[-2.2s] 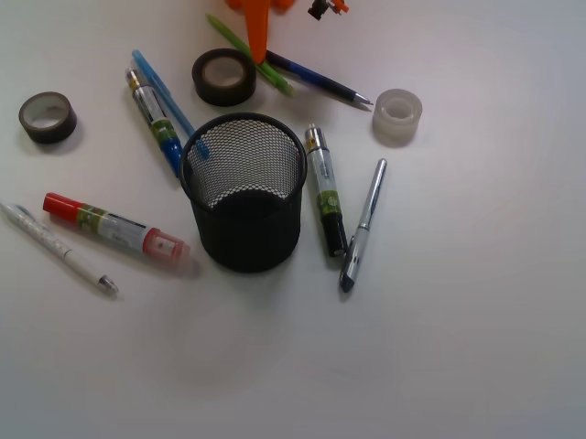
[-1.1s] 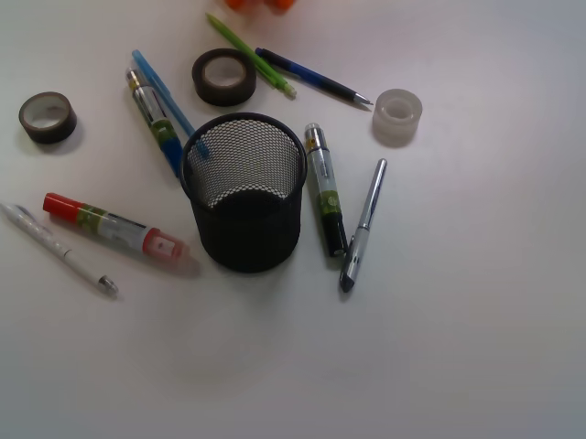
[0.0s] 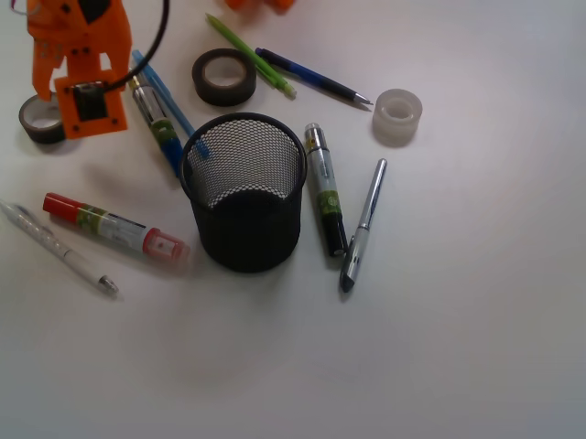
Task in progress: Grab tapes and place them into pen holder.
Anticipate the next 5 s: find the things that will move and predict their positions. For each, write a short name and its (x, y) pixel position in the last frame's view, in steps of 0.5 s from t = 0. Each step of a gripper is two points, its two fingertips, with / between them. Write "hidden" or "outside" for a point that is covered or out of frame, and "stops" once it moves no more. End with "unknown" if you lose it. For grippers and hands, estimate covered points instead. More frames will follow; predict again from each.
dark gray tape roll: (48, 118) (47, 119) (45, 125) (70, 122) (45, 110) (156, 96) (230, 123) (240, 169) (262, 213) stops
orange gripper: (45, 100)/(120, 90) (46, 113)/(116, 104) (45, 127)/(106, 118) (76, 123)/(105, 123) (59, 110)/(75, 114) (169, 96)/(185, 95) (243, 122)/(255, 118) (201, 97)/(227, 94) (152, 46)/(199, 43) (160, 61)/(199, 45) (221, 75)/(234, 59)

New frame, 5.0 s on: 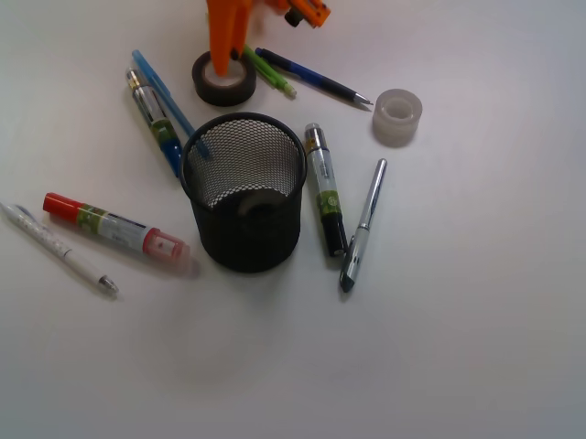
black tape roll: (224, 77) (224, 77) (224, 77) (229, 64) (228, 37) (234, 33) (239, 108) (244, 183) (259, 190) (266, 187) (266, 187)
green pen: (251, 56) (251, 56) (251, 56) hidden (269, 48) stops
orange gripper: (221, 75)/(234, 59) (215, 82)/(232, 63) (211, 111)/(230, 81) (214, 94)/(225, 73) (205, 86)/(218, 66) outside outside (218, 177)/(244, 144) (240, 99)/(264, 83) (297, 74)/(334, 59) (345, 96)/(393, 76)

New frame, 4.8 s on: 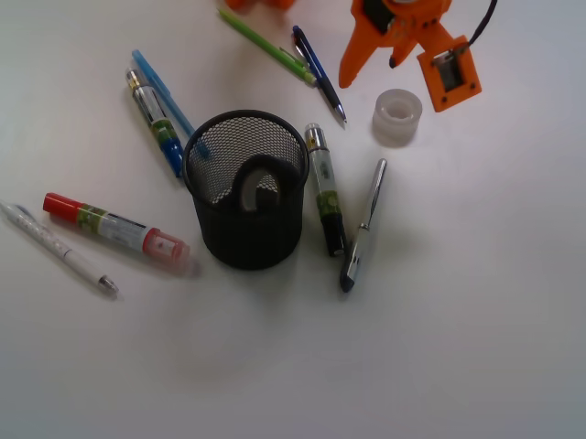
clear tape roll: (397, 114) (396, 113) (396, 112) (331, 113) (267, 115) (212, 131) (251, 138) (224, 202) stops
orange gripper: (343, 87)/(393, 67) (347, 110)/(394, 90) (350, 134)/(396, 112) (293, 134)/(328, 113) (235, 134)/(260, 113) (189, 150)/(205, 128) (232, 159)/(246, 135) (186, 174)/(235, 145) outside outside (251, 66)/(253, 65)

